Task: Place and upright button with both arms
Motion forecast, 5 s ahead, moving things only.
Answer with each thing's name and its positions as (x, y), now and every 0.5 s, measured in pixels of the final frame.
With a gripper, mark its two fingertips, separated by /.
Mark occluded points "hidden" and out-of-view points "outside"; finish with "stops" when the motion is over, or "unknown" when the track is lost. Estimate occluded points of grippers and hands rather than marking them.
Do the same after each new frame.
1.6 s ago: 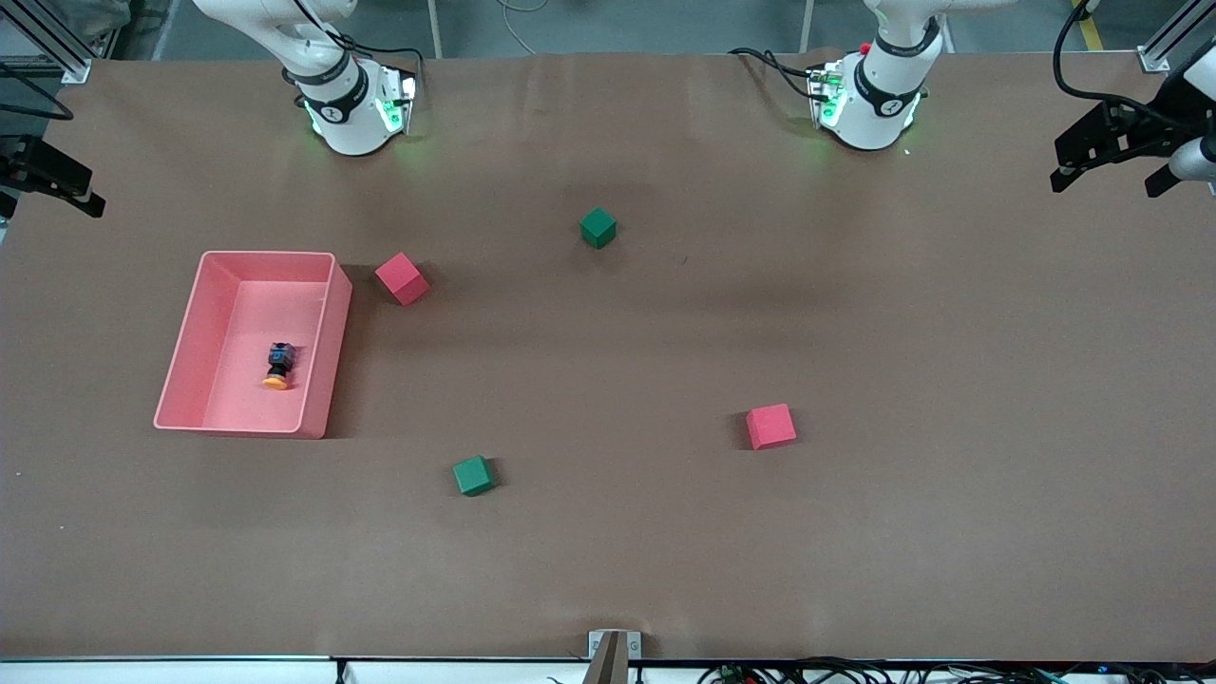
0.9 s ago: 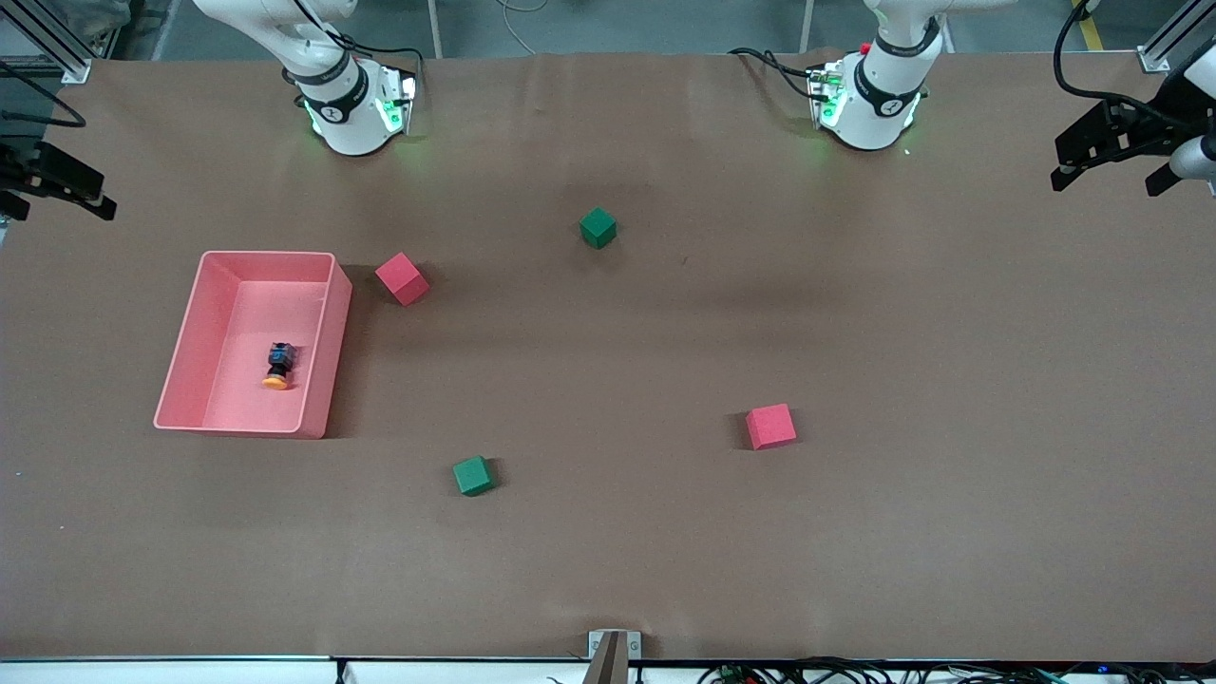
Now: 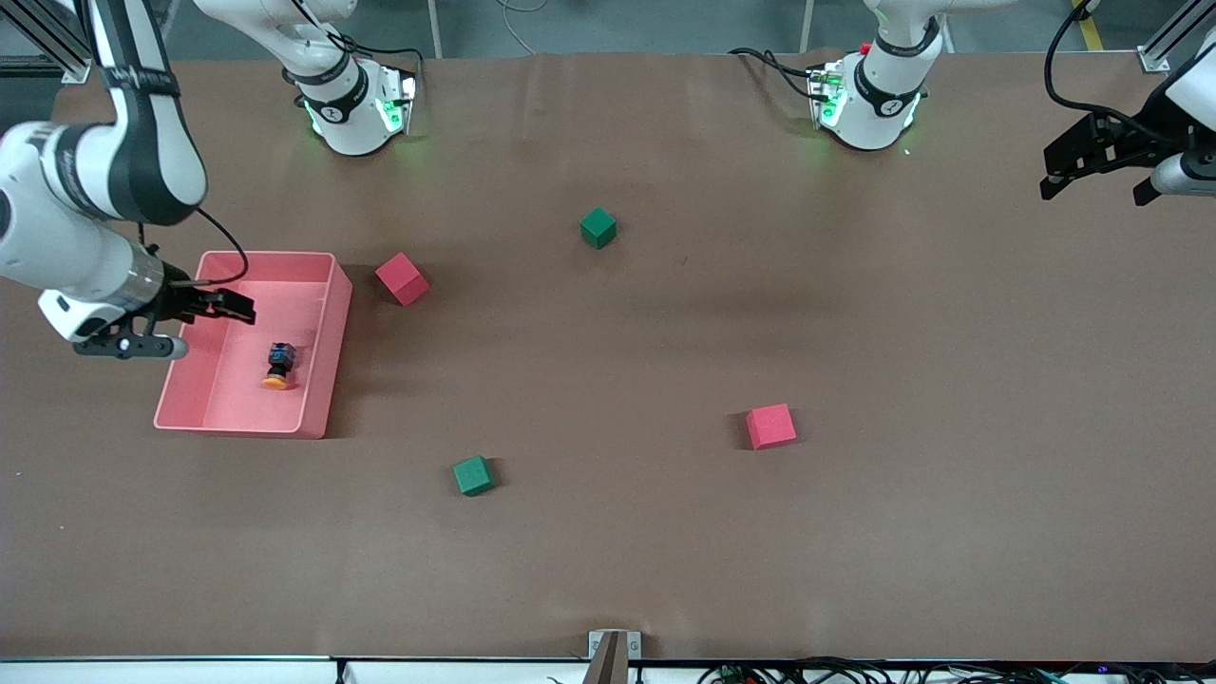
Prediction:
black push button with orange cap: (279, 365) (279, 365) (279, 365) (279, 365) (279, 365) (279, 365) (259, 361) (249, 356) (298, 346) hidden (597, 340)
robot's right gripper: (194, 318)/(249, 318) (219, 340)/(270, 341) (240, 348)/(288, 350) (250, 351)/(296, 352) (258, 355)/(301, 355) (270, 359)/(296, 359) (274, 359)/(291, 358) (236, 346)/(256, 344) (321, 329)/(343, 328) (485, 322)/(505, 320) (575, 334)/(593, 331)

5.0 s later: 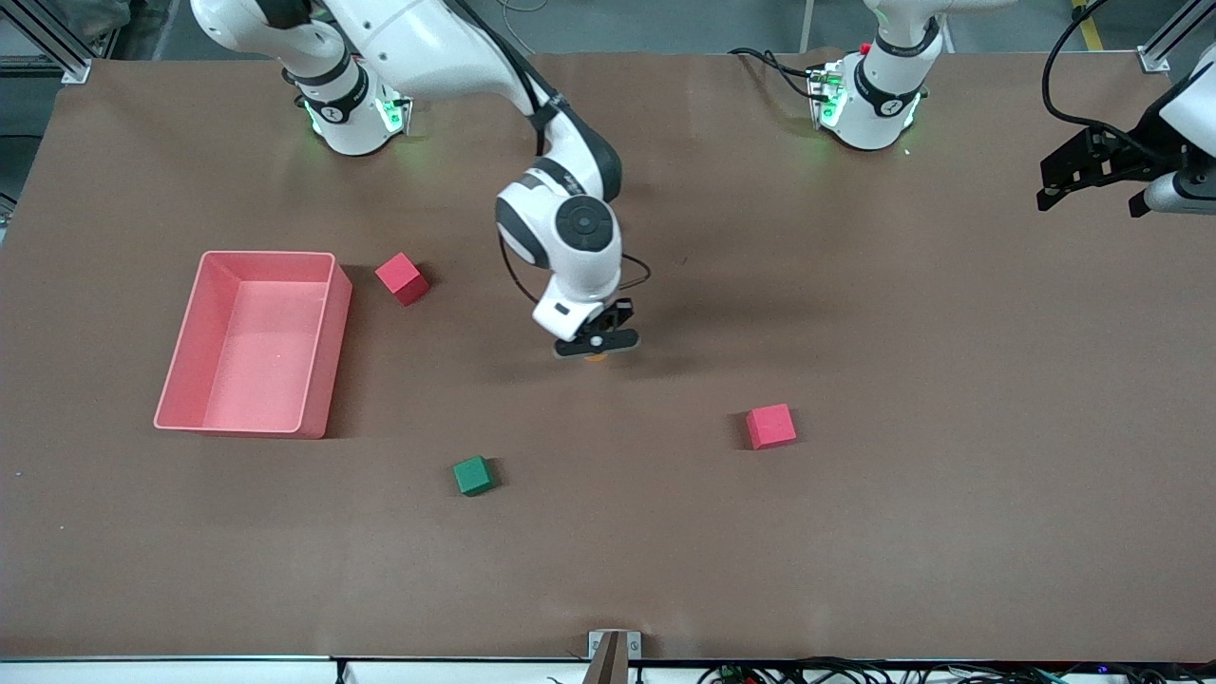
robot's left gripper: (1042, 205)/(1127, 211) (1038, 213)/(1122, 219) (1030, 229)/(1113, 235) (1026, 244)/(1108, 249) (924, 314)/(996, 311) (815, 354)/(880, 349) (689, 348)/(744, 337) (622, 331)/(671, 322) (602, 343)/(650, 333) (599, 352)/(643, 343) (607, 352)/(636, 346)
robot's right gripper: (583, 334)/(601, 331) (606, 330)/(623, 327) (604, 337)/(621, 334) (594, 344)/(629, 338) (586, 339)/(637, 333) (451, 293)/(516, 300) (248, 278)/(319, 291) (74, 261)/(152, 268) (37, 242)/(116, 246) (43, 227)/(122, 229) (52, 227)/(130, 228)

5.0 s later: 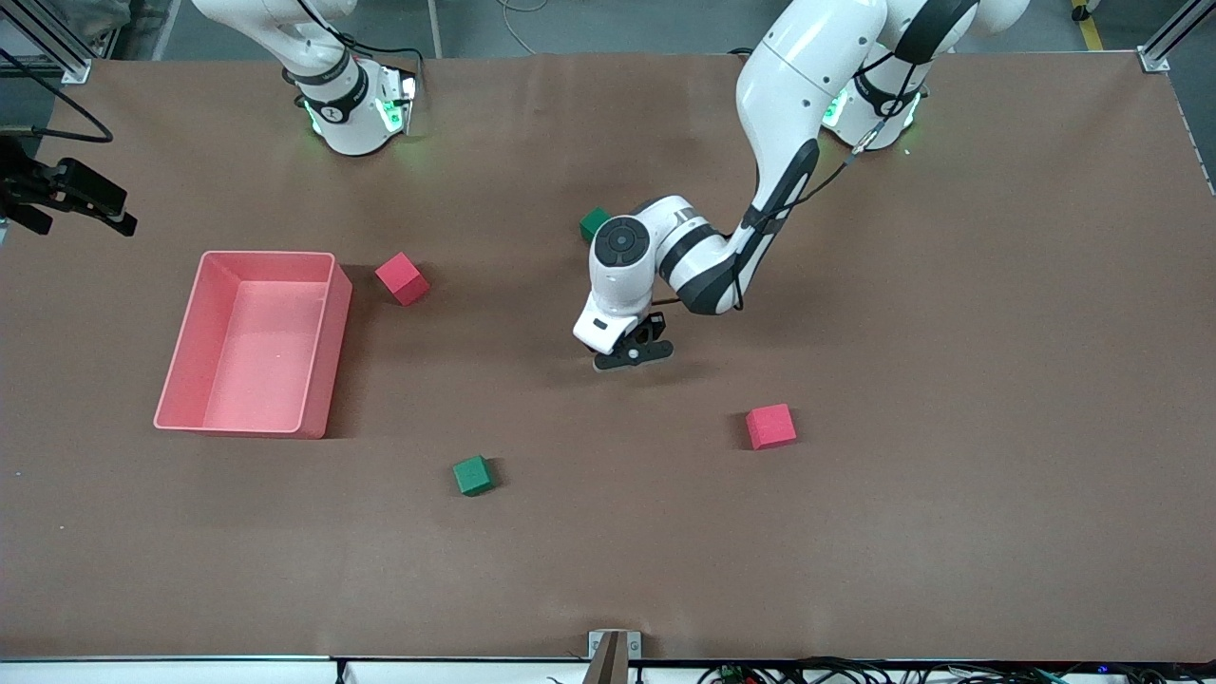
robot's left gripper: (606, 352)/(636, 346) (612, 351)/(629, 347) (642, 360)/(658, 353) (745, 369)/(760, 356) (898, 395)/(909, 378) (1002, 409)/(1007, 389) (1026, 434)/(1027, 416) (1040, 418)/(1041, 401) (1035, 413)/(1036, 395) (1030, 426)/(1032, 382) (1033, 428)/(1037, 378)

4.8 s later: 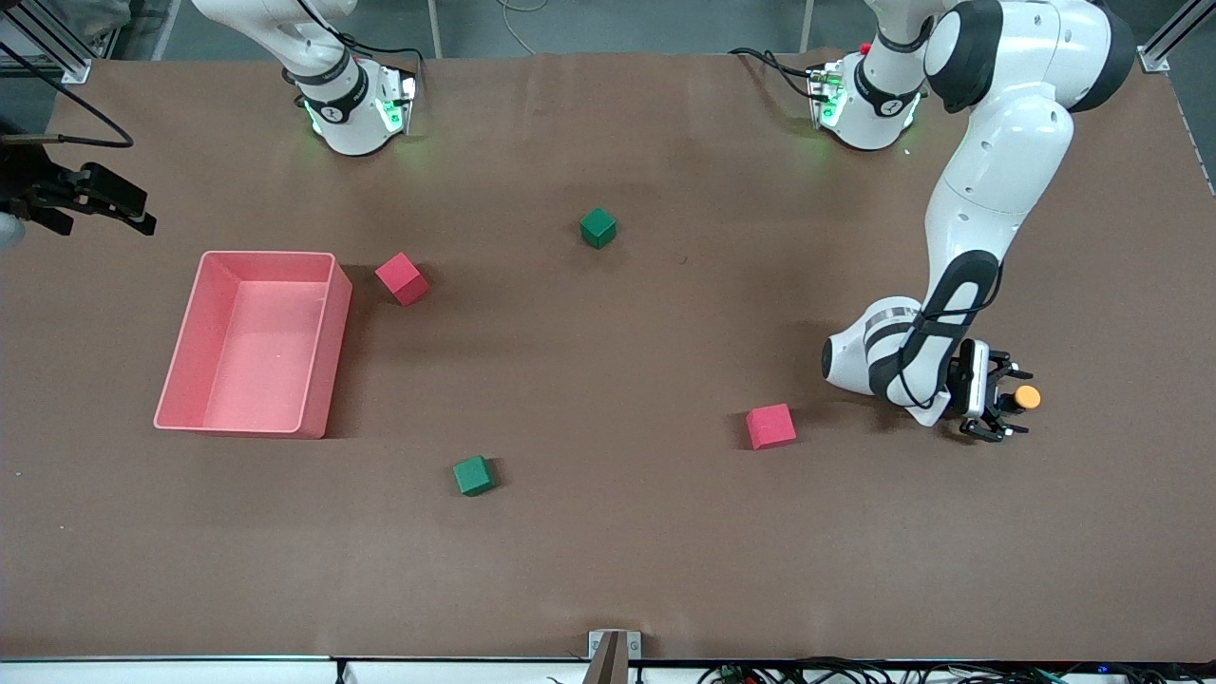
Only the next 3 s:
robot's left gripper: (1029, 428)/(1033, 379) (1049, 430)/(1053, 378) (1061, 437)/(1074, 379) (1052, 429)/(1085, 371) (1033, 391)/(1092, 346) (1024, 342)/(1091, 315) (991, 276)/(1068, 272)

